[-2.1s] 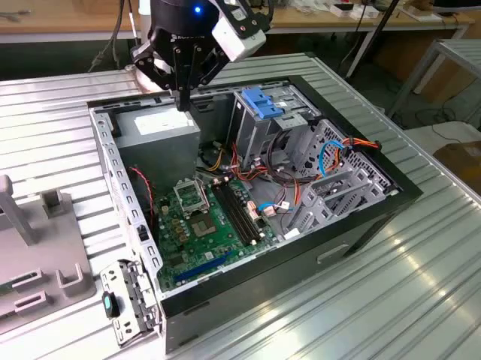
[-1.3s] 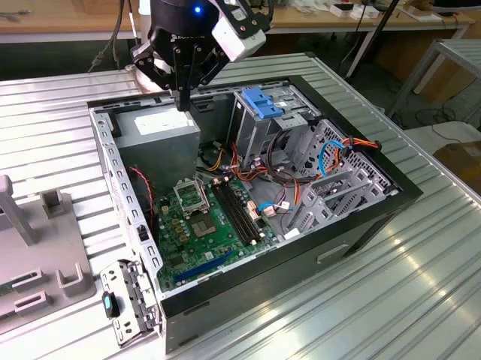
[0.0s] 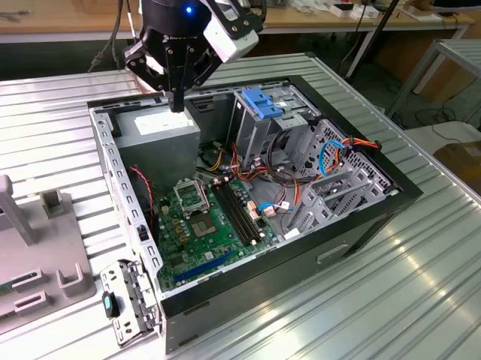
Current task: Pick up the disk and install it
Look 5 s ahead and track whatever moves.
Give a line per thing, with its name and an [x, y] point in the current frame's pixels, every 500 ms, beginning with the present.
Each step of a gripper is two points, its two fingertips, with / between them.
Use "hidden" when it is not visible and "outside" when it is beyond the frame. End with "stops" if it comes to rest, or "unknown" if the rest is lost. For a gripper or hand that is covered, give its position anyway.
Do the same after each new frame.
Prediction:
gripper: [177, 109]/[177, 109] [176, 109]/[175, 109] [175, 110]/[174, 110] [174, 110]/[173, 110] [172, 110]/[172, 110] [171, 110]/[171, 110] [171, 110]/[171, 110] [171, 110]/[170, 110] [168, 111]/[168, 111] [159, 112]/[159, 112] [149, 114]/[148, 114]

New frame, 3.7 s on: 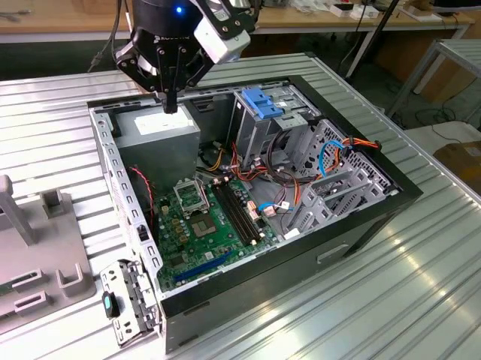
gripper: [171, 110]/[170, 110] [165, 111]/[165, 111] [154, 113]/[153, 113] [149, 114]/[148, 114] [148, 114]/[148, 114] [148, 114]/[148, 114] [144, 115]/[144, 115] [136, 117]/[136, 117] stops

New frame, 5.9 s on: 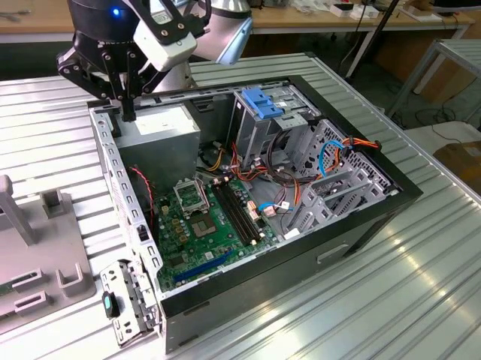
gripper: [130, 118]/[130, 118] [129, 118]/[128, 118] [129, 118]/[128, 118] [127, 118]/[127, 118] [125, 119]/[125, 119] [124, 119]/[123, 119] [123, 119]/[122, 119] [121, 120]/[121, 120] [121, 120]/[121, 120] [120, 120]/[119, 120] [109, 122]/[108, 122]

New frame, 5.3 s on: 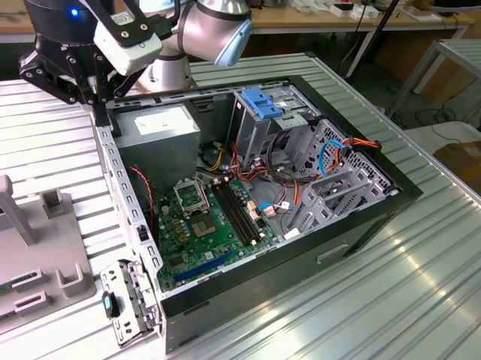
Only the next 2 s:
gripper: [103, 123]/[103, 123] [94, 125]/[93, 125] [83, 127]/[83, 127] [70, 129]/[70, 129] [59, 131]/[58, 131]

